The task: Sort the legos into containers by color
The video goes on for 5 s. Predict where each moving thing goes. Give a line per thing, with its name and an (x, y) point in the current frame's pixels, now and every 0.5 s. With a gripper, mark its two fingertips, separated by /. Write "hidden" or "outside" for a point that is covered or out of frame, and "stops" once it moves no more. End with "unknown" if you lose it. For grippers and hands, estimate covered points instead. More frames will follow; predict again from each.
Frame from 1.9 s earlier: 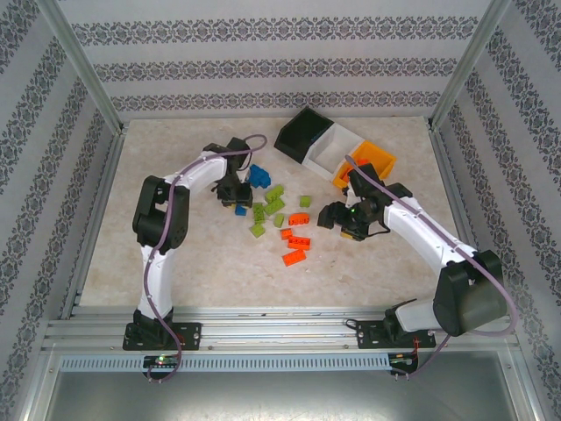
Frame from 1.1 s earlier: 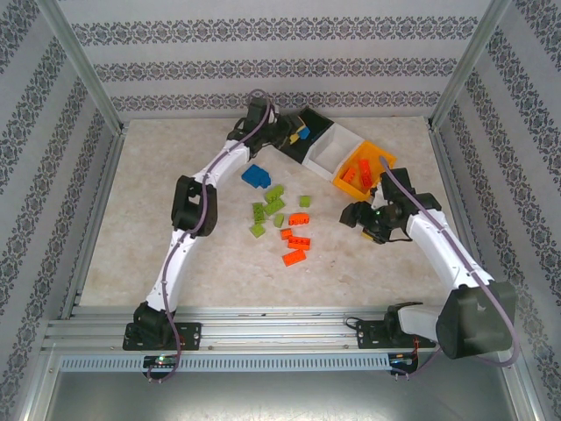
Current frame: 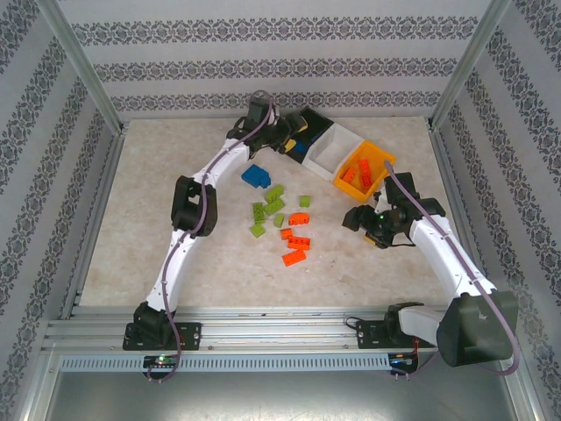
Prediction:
long orange lego brick: (299, 243) (299, 243) (299, 243) (299, 243) (299, 243) (299, 243) (300, 243) (315, 230) (349, 192) (370, 167) (372, 167)
robot's left gripper: (293, 141)/(303, 126) (276, 139)/(296, 127) (251, 171)/(276, 161) (232, 192)/(258, 183) (226, 203)/(253, 194) (216, 200)/(243, 192) (206, 202)/(233, 192) (208, 203)/(234, 192) stops
robot's right gripper: (346, 226)/(363, 238) (335, 228)/(353, 238) (327, 228)/(345, 237) (311, 235)/(330, 242) (290, 240)/(319, 243) (283, 245)/(312, 244) (288, 246)/(310, 245) (300, 241)/(316, 240) (345, 188)/(361, 193) (360, 164)/(375, 170) (364, 152)/(385, 160)

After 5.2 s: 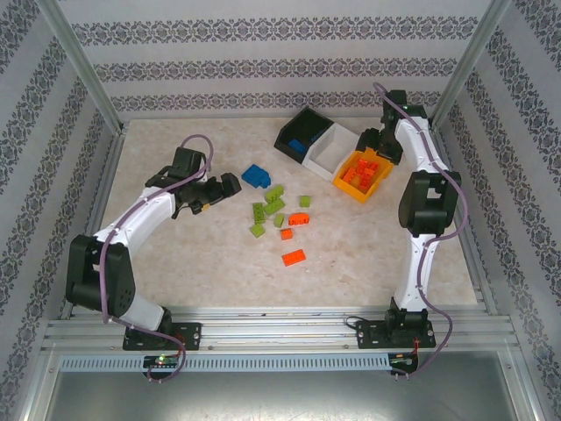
flat orange lego brick: (294, 257) (294, 257) (294, 257) (294, 257) (294, 257) (294, 257) (294, 257) (296, 257) (297, 255) (302, 247) (335, 208)
robot's left gripper: (211, 202)/(236, 189) (215, 202)/(240, 190) (221, 207)/(246, 197) (231, 210)/(257, 200) (222, 214)/(249, 203) (217, 214)/(244, 203) (214, 216)/(242, 207) (213, 218)/(241, 209) (208, 224)/(236, 214) stops
robot's right gripper: (364, 152)/(386, 161) (362, 151)/(385, 163) (347, 173)/(370, 185) (304, 212)/(328, 217) (282, 249)/(308, 242) (283, 260)/(309, 250) (284, 267)/(307, 256) (285, 267)/(306, 256) (286, 266)/(304, 258) (293, 253)/(311, 247) (320, 209)/(339, 211)

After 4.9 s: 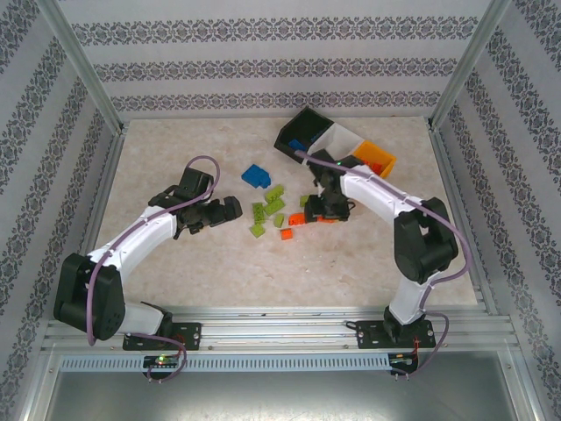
flat orange lego brick: (327, 218) (366, 172) (364, 163) (365, 166) (366, 169) (366, 169) (366, 169) (366, 169) (366, 169) (366, 169) hidden
curved orange lego brick: (299, 218) (299, 218) (299, 218) (299, 218) (299, 218) (299, 218) (299, 218) (299, 218) (302, 218) (326, 205) (358, 183)
robot's left gripper: (209, 222)/(236, 212) (214, 217)/(241, 207) (217, 204)/(244, 194) (220, 201)/(246, 191) (230, 207)/(256, 197) (231, 223)/(258, 214) (226, 225)/(253, 217) (218, 229)/(245, 220) (213, 229)/(240, 219) (215, 228)/(242, 219) (220, 223)/(247, 213)
robot's right gripper: (313, 221)/(332, 221) (349, 169)/(366, 176) (358, 156)/(377, 164) (359, 156)/(380, 165) (354, 159)/(374, 172) (312, 202)/(335, 207) (288, 224)/(314, 222) (287, 223)/(312, 220) (289, 223)/(309, 221) (305, 213)/(323, 212) (359, 182)/(376, 188)

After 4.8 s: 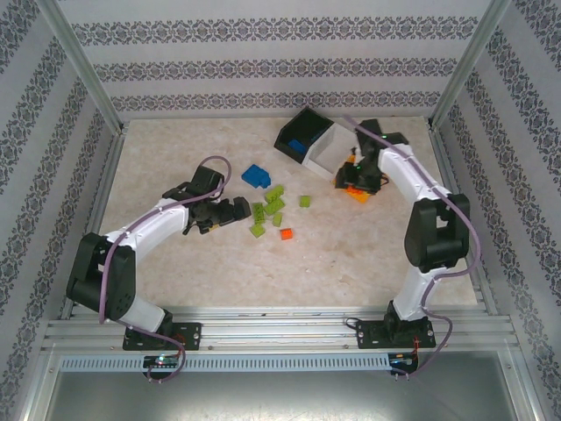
curved orange lego brick: (355, 189) (363, 175) (372, 161) hidden hidden hidden hidden (369, 162) stops
small square blue lego brick: (265, 182) (265, 182) (265, 182) (265, 182) (265, 182) (265, 182) (265, 182) (265, 182) (269, 173) (275, 162) (281, 153)
robot's left gripper: (218, 224)/(246, 214) (219, 223)/(247, 214) (219, 221)/(247, 212) (211, 215)/(239, 206) (216, 196)/(245, 192) (242, 194)/(264, 180) (256, 186)/(275, 171) (260, 190)/(273, 179) (262, 187)/(269, 180) (264, 184)/(270, 179) (291, 135)/(295, 129)
robot's right gripper: (341, 189)/(358, 192) (363, 165)/(379, 170) (369, 148)/(392, 156) (366, 149)/(387, 160) (331, 167)/(354, 178) (319, 192)/(342, 202) (315, 202)/(337, 210) (308, 213)/(329, 221) (309, 220)/(329, 227) (313, 223)/(334, 230) (327, 230)/(348, 239)

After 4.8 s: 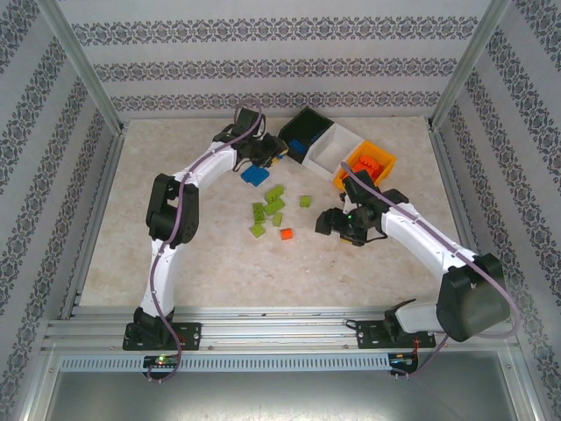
small square blue lego brick: (278, 155) (286, 149) (294, 143) (300, 138) stops
blue rectangular lego brick: (259, 177) (259, 177) (259, 177) (259, 177) (259, 177) (259, 177) (259, 177) (259, 177) (253, 182) (241, 207) (241, 209)
robot's left gripper: (278, 157)/(284, 152) (299, 127)/(302, 120) (300, 131)/(306, 120) (292, 146)/(302, 135) (244, 152)/(269, 137) (242, 178)/(265, 162) (243, 183)/(264, 166) (241, 186)/(259, 169) (239, 184)/(255, 168) (222, 217)/(243, 202) (229, 217)/(251, 199)
robot's right gripper: (320, 231)/(341, 239) (335, 224)/(356, 233) (338, 222)/(360, 231) (338, 227)/(360, 236) (319, 229)/(341, 236) (317, 229)/(339, 235) (328, 235)/(350, 242) (328, 238)/(350, 245) (330, 239)/(352, 247) (322, 237)/(344, 244) (308, 233)/(331, 238)

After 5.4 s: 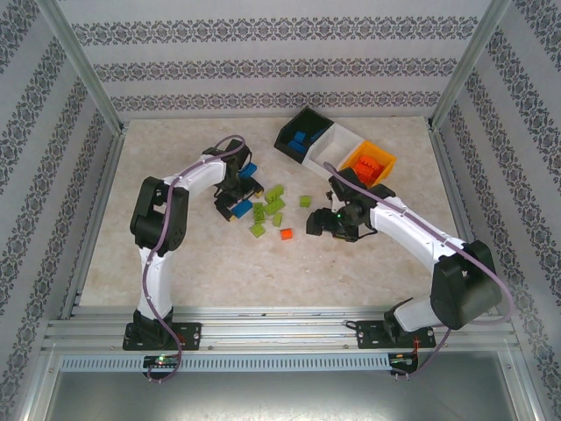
blue rectangular lego brick: (241, 209) (242, 209) (255, 184) (280, 150) (300, 137) (307, 139) stops
robot's left gripper: (235, 216)/(256, 198) (235, 217)/(252, 202) (242, 205)/(256, 193) (278, 150)/(288, 136) (296, 138)/(304, 119) (294, 144)/(305, 123) (241, 145)/(269, 144) (231, 164)/(255, 170) (234, 174)/(254, 179) (238, 176)/(251, 179) (242, 179)/(251, 181)
robot's right gripper: (311, 232)/(334, 237) (315, 232)/(337, 238) (316, 232)/(338, 238) (333, 227)/(355, 236) (341, 229)/(363, 239) (341, 232)/(363, 241) (328, 236)/(350, 243) (328, 235)/(351, 242) (331, 235)/(355, 242) stops

